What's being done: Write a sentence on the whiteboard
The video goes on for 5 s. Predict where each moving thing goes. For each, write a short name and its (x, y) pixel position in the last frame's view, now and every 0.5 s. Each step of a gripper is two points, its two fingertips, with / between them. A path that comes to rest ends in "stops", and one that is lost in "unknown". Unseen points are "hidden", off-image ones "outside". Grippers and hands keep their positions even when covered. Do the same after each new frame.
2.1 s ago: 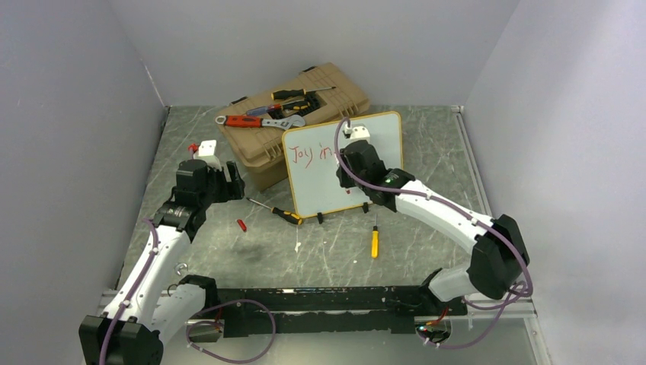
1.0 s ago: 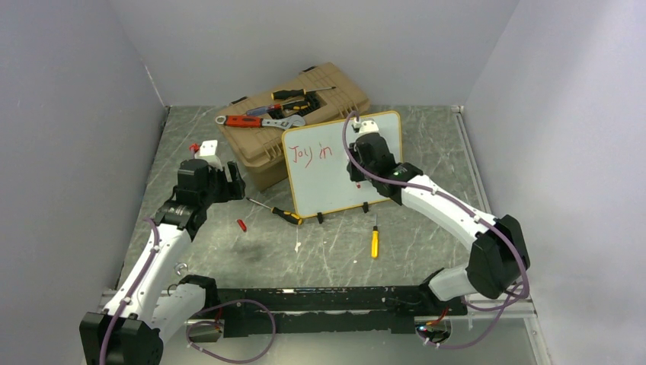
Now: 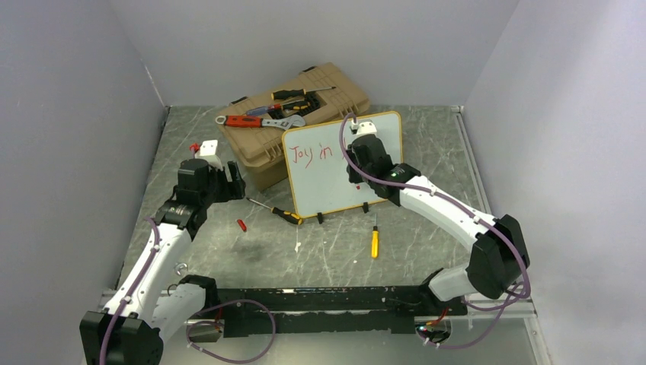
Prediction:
white marker with red end: (351, 168) (354, 170) (353, 175) (354, 174) (357, 171) (360, 168) (361, 166) (361, 164) (359, 170) (359, 174) (364, 173)
robot's right gripper: (350, 168)/(352, 168) (354, 169)/(356, 169) (352, 177)/(354, 177) (350, 176)/(352, 176) (359, 169)/(361, 168) (361, 169)/(363, 169) (362, 165)/(364, 165) (361, 163)/(363, 163) (354, 167)/(356, 167) (360, 177)/(362, 177) (366, 174)/(367, 174)

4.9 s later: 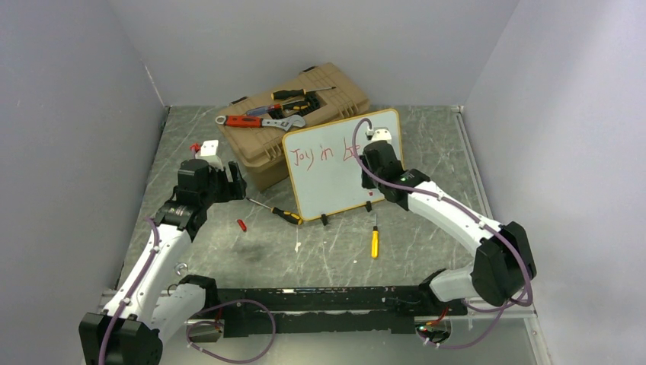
white marker with red end: (363, 173) (367, 165) (367, 165) (369, 169) (372, 160) (370, 156) (373, 158) (374, 163) (374, 169) (376, 165) (378, 160)
robot's right gripper: (366, 175)/(367, 175) (369, 164)/(370, 163) (369, 164)/(370, 163) (370, 172)/(372, 172) (372, 159)/(374, 159) (371, 156)/(373, 156) (373, 155)/(375, 155) (374, 163)/(376, 163) (375, 173)/(377, 173) (374, 163)/(376, 162) (379, 159)/(381, 159)

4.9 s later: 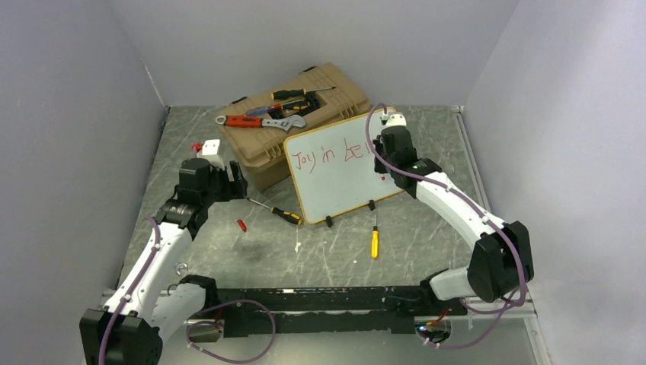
white marker with red end: (378, 159) (380, 163) (386, 160) (389, 157) (388, 157) (388, 165) (388, 160) (388, 162) (388, 169) (392, 165) (374, 181)
robot's left gripper: (223, 184)/(247, 182) (223, 184)/(247, 182) (223, 184)/(247, 182) (223, 184)/(247, 182) (223, 184)/(247, 182) (224, 184)/(247, 182) (224, 183)/(247, 182) (224, 183)/(247, 182) (224, 183)/(247, 182) (227, 183)/(251, 183) (252, 185)/(272, 185)
robot's right gripper: (379, 159)/(380, 159) (380, 167)/(382, 167) (388, 165)/(389, 165) (390, 156)/(391, 156) (387, 157)/(388, 156) (386, 167)/(388, 166) (388, 156)/(390, 156) (388, 163)/(390, 163) (387, 175)/(388, 175) (392, 165)/(394, 165) (381, 171)/(383, 171)

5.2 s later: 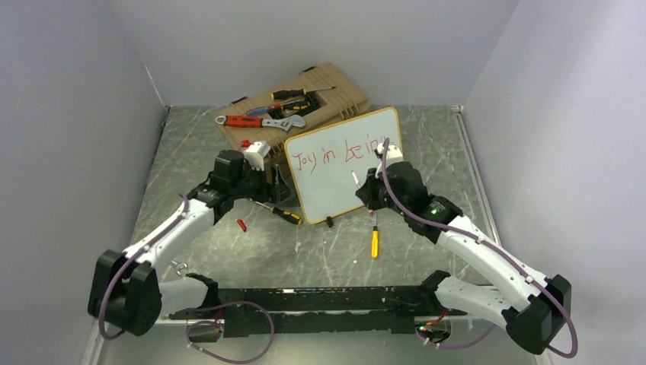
white marker with red end: (361, 192) (347, 203) (345, 203) (338, 201) (330, 198) stops
robot's left gripper: (275, 190)/(293, 193) (292, 187)/(306, 192) (294, 193)/(306, 197) (295, 192)/(303, 195) (298, 193)/(301, 194) stops
robot's right gripper: (359, 192)/(361, 191) (344, 202)/(346, 202) (345, 203)/(346, 202) (334, 199)/(335, 198) (327, 199)/(329, 198) (326, 199)/(328, 198) (323, 200)/(324, 199) (327, 207)/(328, 207) (326, 200)/(328, 199) (326, 200)/(328, 199) (328, 205)/(329, 204)

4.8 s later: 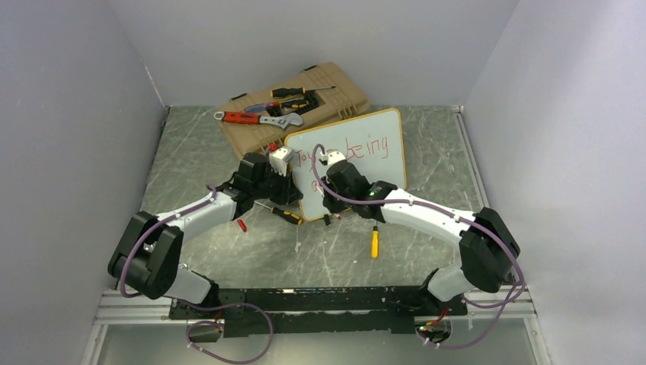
robot's right gripper: (326, 202)/(328, 202) (332, 195)/(333, 195) (329, 193)/(331, 192) (332, 203)/(334, 202) (336, 201)/(337, 200) (335, 198)/(337, 198) (336, 204)/(338, 203) (336, 196)/(338, 195) (335, 195)/(337, 194) (335, 191)/(336, 190) (337, 196)/(339, 195)

